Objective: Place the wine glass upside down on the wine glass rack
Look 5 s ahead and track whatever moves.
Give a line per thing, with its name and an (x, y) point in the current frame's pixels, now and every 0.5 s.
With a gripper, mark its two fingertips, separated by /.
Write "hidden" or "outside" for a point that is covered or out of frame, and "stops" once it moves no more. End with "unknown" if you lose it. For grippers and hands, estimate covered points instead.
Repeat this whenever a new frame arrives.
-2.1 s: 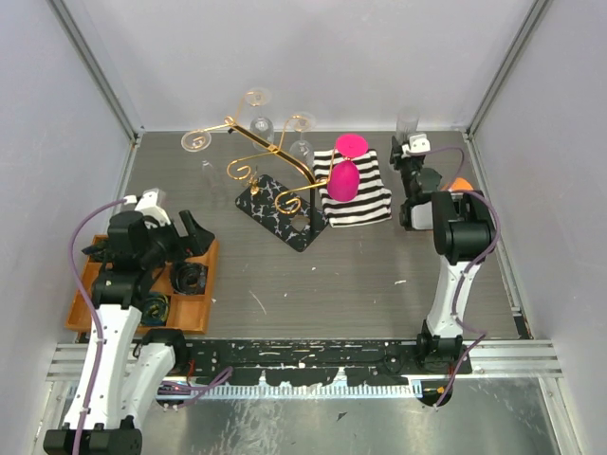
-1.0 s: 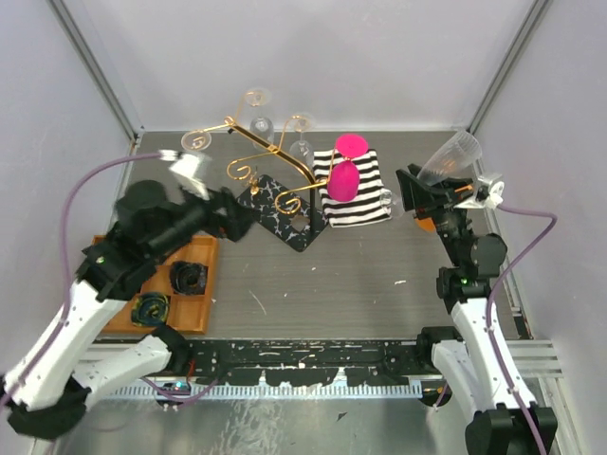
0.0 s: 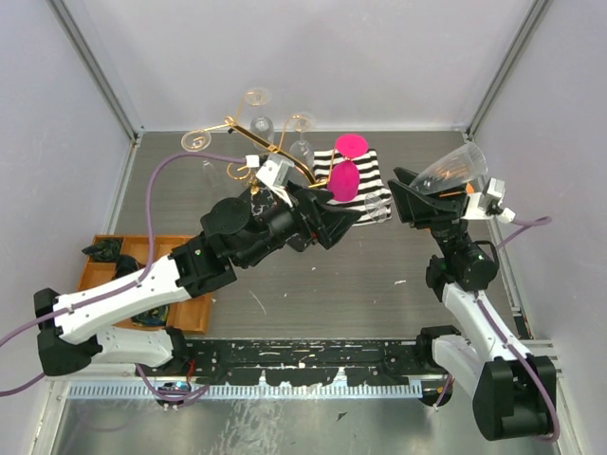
clear champagne flute: (433, 180) (417, 186) (410, 186) (410, 191) (415, 197) (420, 200) (383, 195) (344, 195) (311, 223) (299, 254) (312, 291)
robot's left gripper: (334, 194)/(359, 211) (338, 191)/(362, 199) (338, 192)/(358, 195) (352, 198)/(362, 200) (358, 194)/(358, 194) (359, 195)/(359, 195) (340, 189)/(340, 189) (275, 179)/(275, 179) (249, 192)/(249, 192) (243, 207)/(243, 207) (286, 234)/(286, 234)
robot's right gripper: (392, 179)/(397, 168) (370, 186)/(378, 172) (363, 183)/(372, 168) (364, 189)/(374, 173) (366, 190)/(376, 174) (362, 201)/(380, 172) (362, 212)/(384, 184) (364, 209)/(385, 196) (357, 237)/(386, 234) (364, 241)/(393, 232) (346, 243)/(361, 228)

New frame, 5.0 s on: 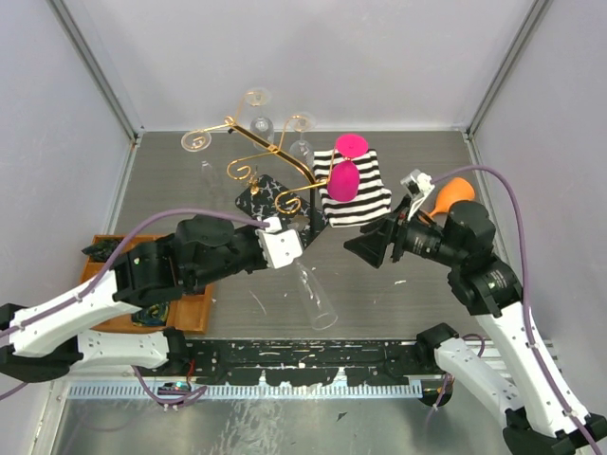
clear champagne flute: (312, 289) (319, 317) (322, 336) (323, 339) (321, 345) (305, 319) (277, 286) (265, 281) (253, 277) stops
robot's left gripper: (285, 234)/(285, 234) (304, 253)/(304, 253) (320, 275)/(320, 275) (323, 278)/(323, 278) (325, 280)/(325, 280) (308, 248)/(314, 284) (247, 231)/(270, 261) (253, 238)/(273, 260) (263, 246)/(275, 259) (268, 249)/(274, 256) (272, 252)/(274, 254)
robot's right gripper: (346, 243)/(361, 229) (353, 256)/(363, 228) (344, 272)/(346, 248) (331, 279)/(330, 261) (323, 279)/(323, 279) (327, 257)/(327, 257) (305, 236)/(305, 236) (282, 238)/(282, 237) (281, 232)/(281, 232) stops

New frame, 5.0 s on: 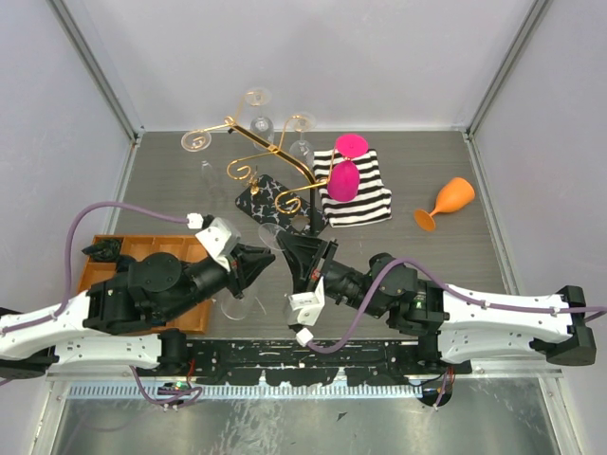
clear champagne flute: (252, 275) (235, 272) (240, 273) (245, 257) (255, 225) (263, 207) (261, 201) (257, 198) (252, 195) (242, 192) (240, 203)
robot's left gripper: (272, 252)/(274, 254) (255, 247)/(257, 248) (246, 247)/(247, 249) (258, 234)/(260, 235) (264, 203)/(265, 204) (267, 185)/(269, 185) (264, 178)/(266, 179) (260, 175)/(262, 176) (253, 173)/(255, 173) (242, 169)/(244, 170) (241, 180)/(242, 181)
robot's right gripper: (277, 235)/(277, 234) (290, 245)/(304, 213) (298, 280)/(318, 246) (309, 296)/(333, 268) (311, 299)/(335, 272) (313, 300)/(337, 274) (312, 302)/(336, 275) (312, 303)/(336, 277) (313, 306)/(336, 279) stops

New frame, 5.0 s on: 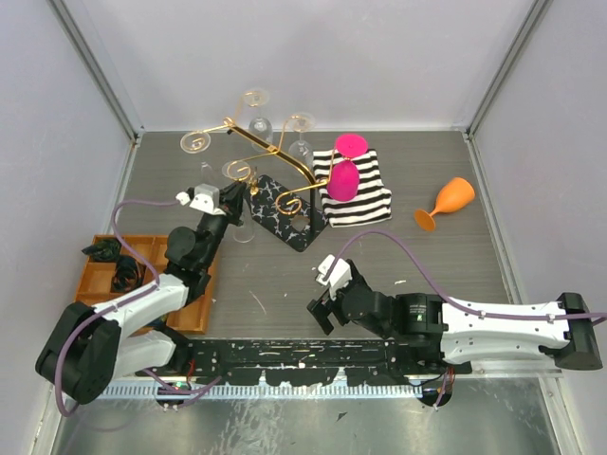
clear champagne flute: (240, 203) (246, 201) (250, 199) stops
robot's left gripper: (241, 180)/(243, 181) (248, 184)/(250, 185) (244, 183)/(256, 188) (229, 190)/(252, 198) (206, 222)/(232, 224) (195, 235)/(227, 233) (173, 252)/(208, 244) (183, 237)/(219, 238) (179, 232)/(214, 235) (171, 234)/(207, 236) (174, 235)/(209, 236)
robot's right gripper: (311, 309)/(334, 283) (311, 311)/(333, 284) (311, 310)/(334, 283) (314, 302)/(340, 277) (340, 263)/(370, 256) (345, 257)/(377, 261) (346, 256)/(378, 260) (359, 248)/(392, 256) (408, 215)/(434, 236) (423, 204)/(444, 227) (427, 209)/(441, 226)

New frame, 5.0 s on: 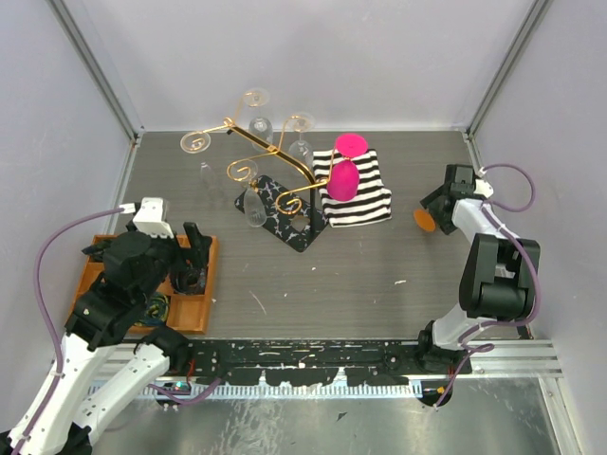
orange wine glass: (448, 202) (446, 203) (449, 192) (456, 163) (417, 153) (400, 167) (399, 171) (398, 164) (384, 170) (379, 174) (380, 180)
robot's left gripper: (173, 235)/(209, 236) (172, 235)/(208, 236) (168, 237)/(204, 237) (161, 238)/(198, 237) (172, 226)/(207, 233) (208, 205)/(237, 217) (268, 198)/(295, 217) (300, 169)/(321, 179) (326, 164)/(341, 170) (337, 167)/(347, 171) (342, 166)/(347, 168)
robot's right gripper: (427, 209)/(441, 226) (429, 215)/(434, 222) (432, 218)/(432, 219) (446, 186)/(446, 187) (402, 180)/(403, 180) (402, 198)/(402, 198) (388, 191)/(389, 191) (383, 178)/(384, 177) (361, 181)/(362, 180) stops

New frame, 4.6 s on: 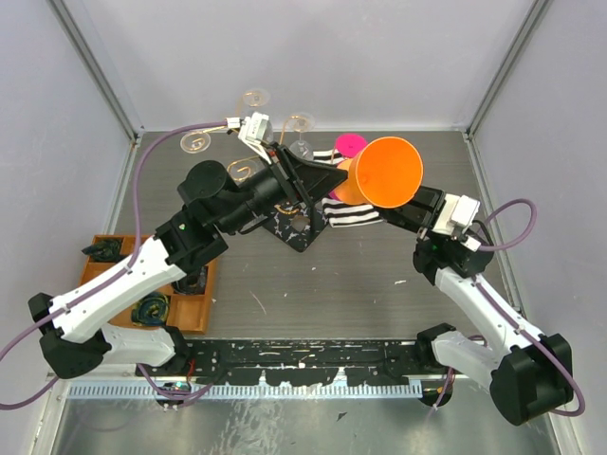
orange wine glass: (379, 174) (381, 182) (382, 191) (378, 198) (348, 205) (335, 233) (329, 269) (322, 305) (327, 316) (334, 319) (335, 312)
robot's left gripper: (340, 168)/(347, 171) (343, 166)/(347, 167) (355, 168)/(356, 168) (349, 168)/(349, 168) (311, 164)/(311, 164) (274, 168)/(274, 168) (317, 221)/(317, 221) (334, 266)/(334, 266) (342, 276)/(342, 276) (352, 281)/(352, 281) (354, 276)/(354, 276)
robot's right gripper: (358, 179)/(359, 178) (359, 177)/(359, 176) (356, 179)/(356, 178) (350, 193)/(360, 173) (358, 199)/(378, 174) (371, 207)/(392, 199) (366, 230)/(385, 215) (356, 272)/(364, 244) (354, 275)/(358, 253) (352, 277)/(354, 262) (351, 279)/(354, 254)

